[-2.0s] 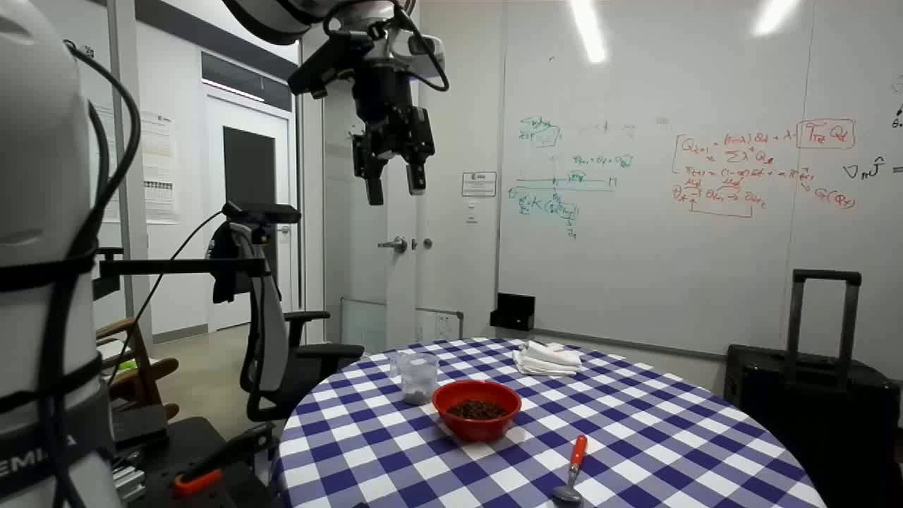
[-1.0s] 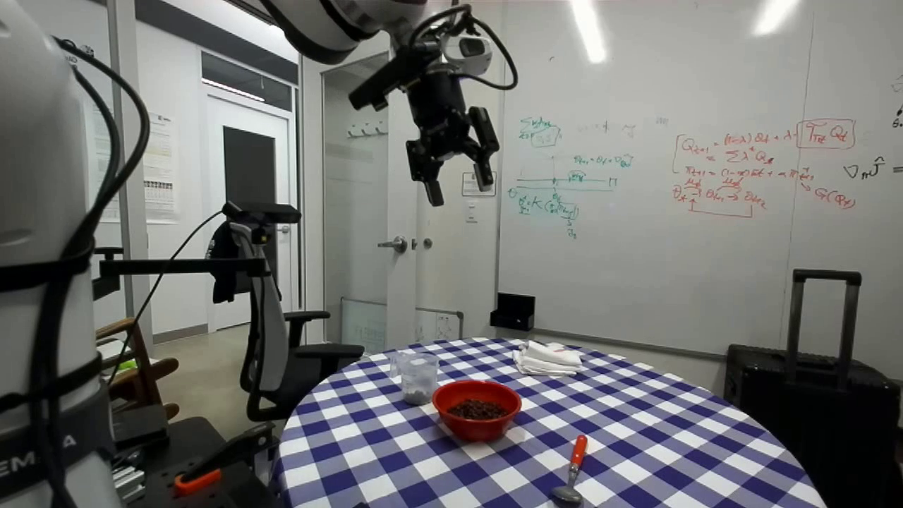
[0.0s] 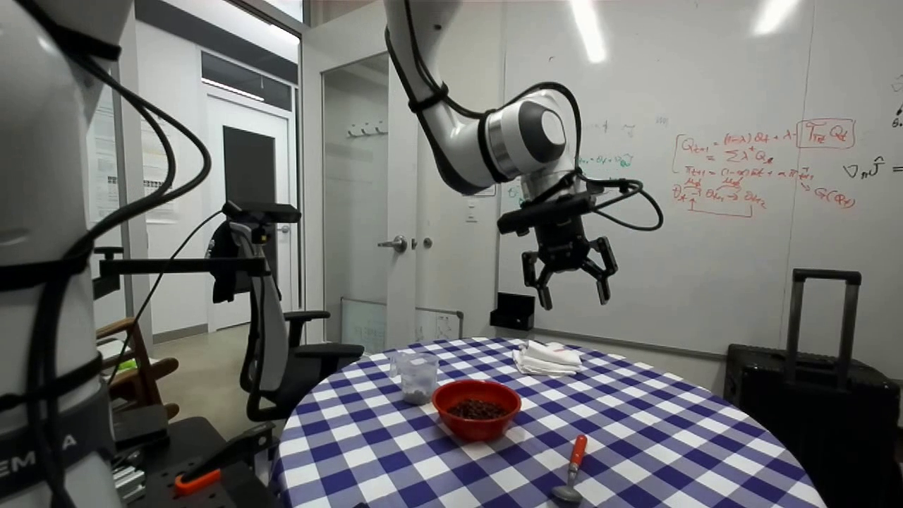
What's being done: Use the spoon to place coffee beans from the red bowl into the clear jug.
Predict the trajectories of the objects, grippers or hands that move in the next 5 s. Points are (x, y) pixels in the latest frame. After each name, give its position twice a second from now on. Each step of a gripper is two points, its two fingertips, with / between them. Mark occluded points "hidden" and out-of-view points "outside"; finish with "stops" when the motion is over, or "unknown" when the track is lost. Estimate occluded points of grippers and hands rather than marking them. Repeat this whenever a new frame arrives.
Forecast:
orange-handled spoon: (573, 471) (573, 471) (573, 471) (573, 471) (574, 472) (576, 474) (578, 475) (578, 461) (592, 404) (556, 333) (531, 310)
gripper: (603, 304)/(552, 310) (614, 356)/(563, 357) (624, 400)/(570, 396) (609, 426)/(556, 419) (605, 445)/(552, 437) (605, 445)/(574, 440) (593, 446)/(582, 444) (592, 440)/(581, 438) (614, 380)/(603, 379) (585, 315)/(577, 313) (549, 286)/(541, 284)

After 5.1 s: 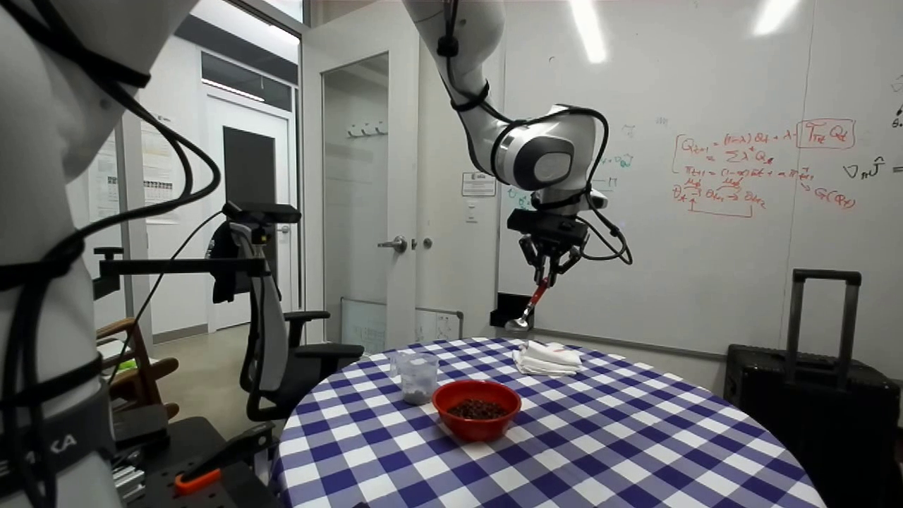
orange-handled spoon: (528, 308) (521, 332) (516, 356) (525, 377) (528, 390) (514, 383) stops
gripper: (548, 287)/(540, 285) (552, 306)/(544, 304) (548, 330)/(541, 326) (564, 354)/(558, 350) (568, 361)/(562, 357) (554, 354)/(549, 352) (546, 354)/(542, 351) (549, 353)/(545, 352) (550, 350)/(547, 349) (550, 350)/(546, 349) (540, 350)/(536, 350)

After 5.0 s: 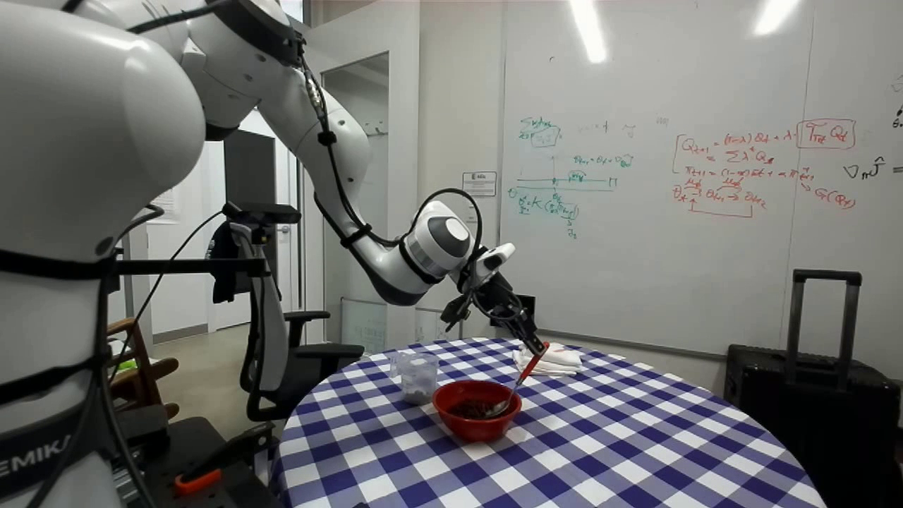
orange-handled spoon: (516, 385) (505, 391) (503, 391) (502, 392) (503, 392) (504, 391) (501, 375) (498, 358) (486, 336) (467, 329) (454, 328)
spoonful of coffee beans: (477, 411) (477, 411) (477, 411) (477, 410) (477, 408) (477, 405) (478, 387) (478, 368) (467, 346) (449, 338) (437, 337)
gripper: (540, 350)/(536, 350) (528, 362)/(524, 361) (528, 364)/(524, 363) (527, 365)/(522, 363) (535, 364)/(530, 362) (538, 365)/(532, 363) (546, 354)/(540, 352) (537, 335)/(531, 334) (522, 312)/(516, 311) (498, 305)/(492, 304) (483, 307)/(478, 306)

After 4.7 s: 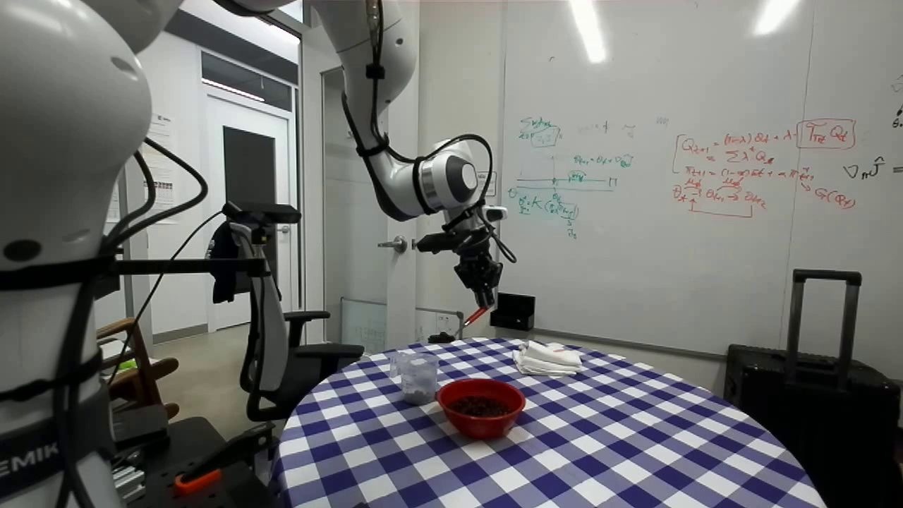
orange-handled spoon: (457, 329) (451, 328) (446, 326) (441, 321) (436, 325) (436, 332) (443, 335) (449, 339) stops
spoonful of coffee beans: (440, 337) (435, 337) (429, 335) (424, 330) (420, 335) (421, 340) (427, 345) (433, 349) stops
gripper: (490, 306)/(484, 305) (479, 307)/(473, 307) (475, 303)/(469, 303) (469, 299)/(463, 299) (463, 305)/(458, 304) (465, 310)/(460, 310) (471, 310)/(465, 309) (480, 314)/(475, 313) stops

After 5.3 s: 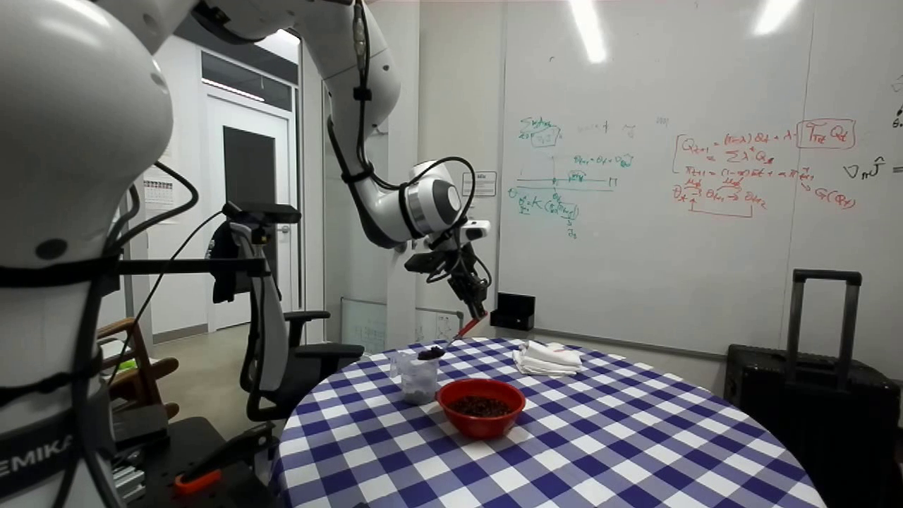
orange-handled spoon: (451, 340) (453, 337) (456, 334) (457, 331) (458, 325) (460, 321) (461, 318) (461, 316) stops
spoonful of coffee beans: (430, 353) (432, 351) (434, 350) (436, 348) (437, 345) (439, 343) (439, 342) (439, 341) (436, 348) (427, 375) (419, 394)
gripper: (481, 317)/(476, 315) (481, 311)/(477, 310) (484, 309)/(479, 308) (483, 305)/(478, 304) (483, 299)/(479, 298) (484, 293)/(481, 293) (484, 290)/(481, 290) (483, 286)/(480, 286) (481, 281)/(478, 281) stops

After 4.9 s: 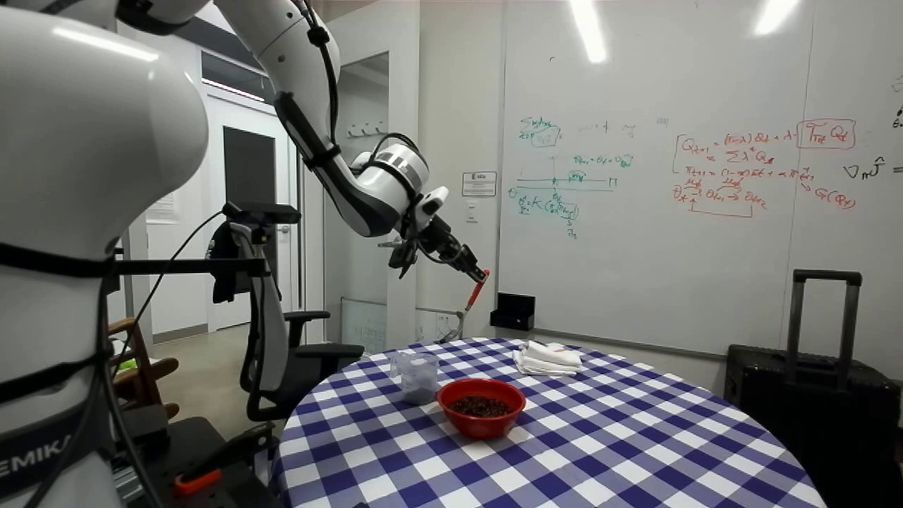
orange-handled spoon: (464, 310) (463, 313) (474, 320) (503, 339) (527, 378) (551, 416) (544, 437) (535, 456) (537, 458) stops
gripper: (482, 278)/(479, 278) (477, 281)/(474, 282) (487, 286)/(484, 286) (531, 300)/(526, 302) (566, 333)/(559, 336) (584, 378)/(576, 380) (567, 402)/(558, 403) (567, 426)/(558, 426) (573, 435)/(561, 434) (584, 424)/(549, 420) (586, 361)/(549, 353)

